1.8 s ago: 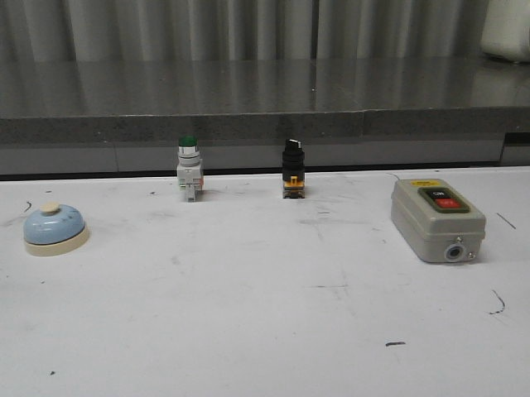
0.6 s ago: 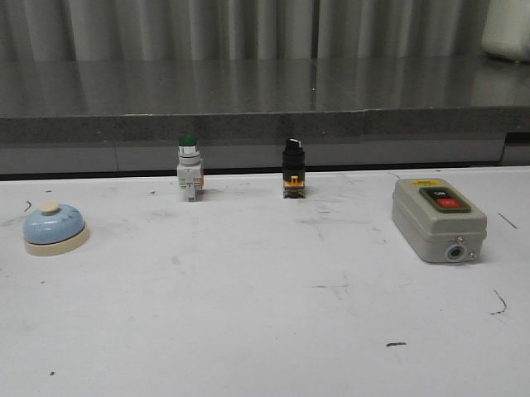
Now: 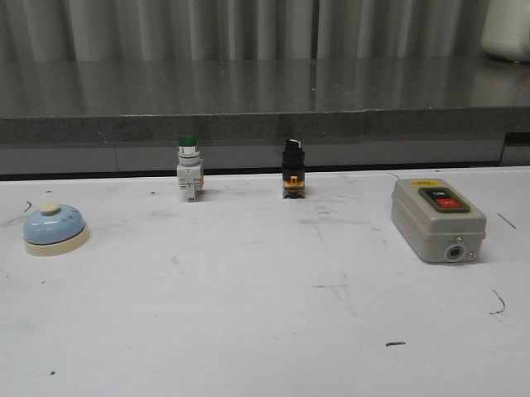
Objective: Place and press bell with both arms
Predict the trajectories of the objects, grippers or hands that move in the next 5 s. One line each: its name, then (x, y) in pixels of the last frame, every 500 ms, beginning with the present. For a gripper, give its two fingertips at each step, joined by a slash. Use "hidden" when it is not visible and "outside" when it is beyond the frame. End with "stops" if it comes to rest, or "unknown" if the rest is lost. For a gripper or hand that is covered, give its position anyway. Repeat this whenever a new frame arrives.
blue bell with cream base: (55, 230) (55, 230) (55, 230) (55, 230) (55, 230) (55, 230) (85, 203) (193, 204) (272, 231) (278, 236) (278, 237)
robot's left gripper: outside outside outside outside outside/(48, 196) (20, 231)/(68, 238) (31, 222)/(70, 227) (167, 183)/(204, 193) (247, 224)/(283, 238) (250, 222)/(295, 237) (185, 77)/(238, 81)

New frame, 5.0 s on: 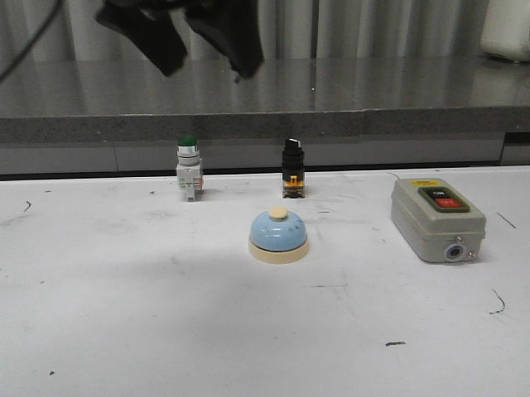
robot's left gripper: (169, 64)/(223, 66) outside outside stops
robot's right gripper: outside outside outside outside outside outside (340, 54)/(340, 54) (304, 165)/(304, 165) outside outside outside

